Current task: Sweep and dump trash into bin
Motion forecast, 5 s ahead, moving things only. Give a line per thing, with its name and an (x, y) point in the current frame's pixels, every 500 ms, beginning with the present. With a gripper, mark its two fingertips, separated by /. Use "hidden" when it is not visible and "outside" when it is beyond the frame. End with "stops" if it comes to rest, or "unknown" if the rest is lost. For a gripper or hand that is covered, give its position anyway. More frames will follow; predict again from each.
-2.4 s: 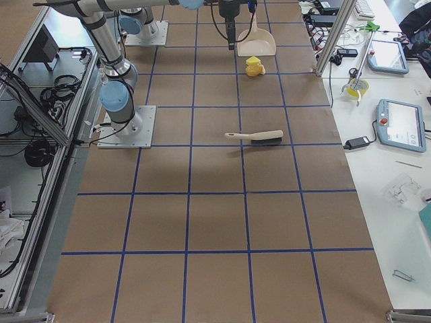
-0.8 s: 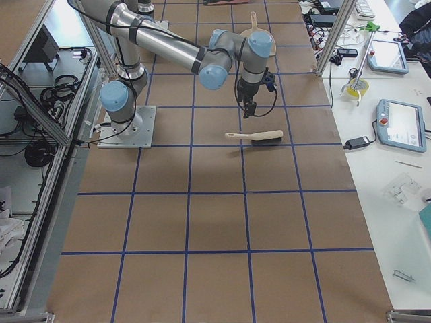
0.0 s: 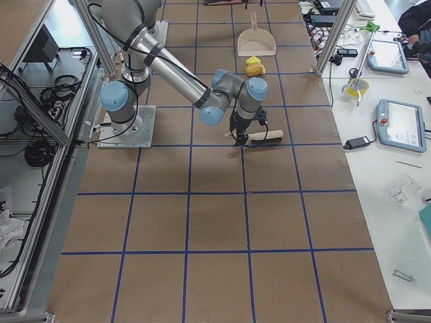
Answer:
beige hand brush with dark bristles: (259, 137) (259, 135) (259, 128) (254, 110) (250, 92) (247, 77) (245, 74) (244, 72) (245, 70) (249, 64) (249, 58)
yellow sponge: (253, 62) (253, 62) (253, 62) (253, 62) (253, 62) (253, 62) (253, 62) (253, 62) (254, 61) (257, 51) (260, 46)
orange bread piece: (257, 69) (257, 69) (257, 69) (257, 69) (257, 69) (257, 69) (257, 69) (257, 68) (257, 67) (258, 58) (256, 51)
small yellow lump: (252, 72) (252, 72) (252, 72) (252, 72) (252, 72) (252, 72) (252, 72) (252, 71) (253, 68) (255, 59) (254, 53)
robot's left gripper: (260, 8)/(246, 10) (264, 12)/(250, 14) (263, 18)/(249, 19) (262, 20)/(249, 20) (262, 21)/(249, 21) (260, 22)/(247, 22) (257, 24)/(249, 24) stops
robot's right gripper: (232, 132)/(237, 146) (233, 139)/(235, 144) (236, 133)/(238, 137) (237, 108)/(237, 112) (230, 86)/(230, 89) (222, 69)/(221, 72) (219, 65)/(218, 67) (221, 62)/(220, 65) (223, 63)/(222, 66) (226, 60)/(225, 62) (225, 53)/(225, 56)

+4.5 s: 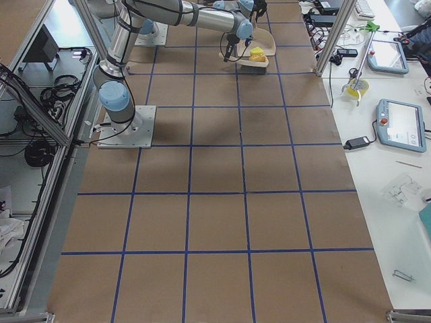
beige hand brush with dark bristles: (249, 65) (249, 58) (250, 54) (250, 51) (251, 58) (254, 83) (256, 108) (258, 128) (259, 132) stops
beige dustpan: (256, 40) (256, 40) (256, 40) (256, 40) (254, 36) (250, 24) (246, 13) (243, 4) hidden hidden hidden
yellow sponge: (257, 52) (260, 46) (261, 43) (262, 40) (261, 34) (258, 22) (254, 11) (252, 3) hidden hidden hidden
orange bread piece: (258, 59) (256, 51) (256, 47) (256, 44) (254, 38) (250, 26) (246, 15) (243, 7) hidden hidden hidden
small yellow lump: (255, 60) (254, 53) (254, 49) (254, 45) (252, 39) (248, 28) (243, 17) (240, 9) hidden hidden hidden
robot's left gripper: (255, 24)/(250, 24) (255, 24)/(250, 24) (255, 24)/(250, 24) (255, 24)/(250, 24) (255, 24)/(251, 24) (255, 21)/(250, 21) (252, 8)/(247, 8) outside outside outside outside
robot's right gripper: (226, 60)/(225, 63) (225, 53)/(225, 56) (226, 44)/(227, 47) (227, 40)/(227, 43) (228, 50)/(228, 53) (229, 70)/(229, 73) (231, 103)/(231, 107) (232, 128)/(232, 133) (233, 133)/(234, 137) stops

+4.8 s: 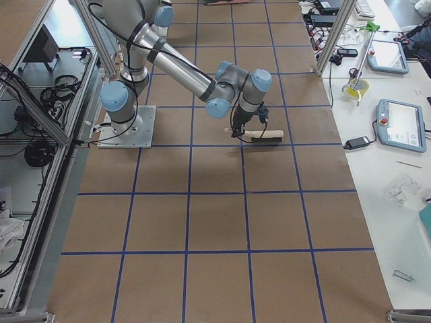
robot's right gripper: (233, 134)/(233, 138) (232, 132)/(233, 140) (235, 124)/(237, 136) (241, 94)/(243, 109) (237, 58)/(236, 72) (235, 35)/(234, 47) (238, 31)/(240, 43) (240, 36)/(243, 48) stops

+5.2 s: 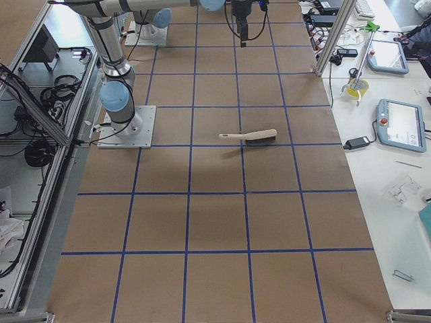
beige dustpan: hidden hidden hidden hidden hidden hidden hidden hidden hidden (247, 17) (253, 29)
robot's left gripper: outside outside outside outside outside outside outside outside outside (251, 2)/(246, 2) (255, 13)/(251, 12)

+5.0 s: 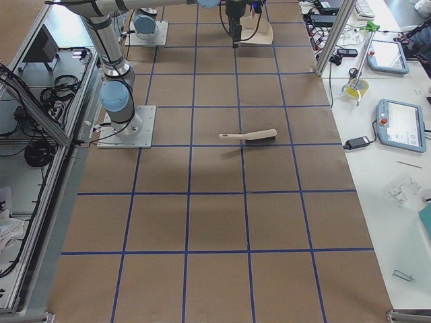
beige dustpan: (254, 30) (255, 33) (256, 35) (257, 38) stops
robot's left gripper: (256, 13)/(251, 13) (257, 17)/(253, 16) (259, 19)/(254, 19) (260, 20)/(255, 20) (260, 21)/(254, 21) (258, 12)/(250, 11) outside/(242, 1) outside outside outside outside

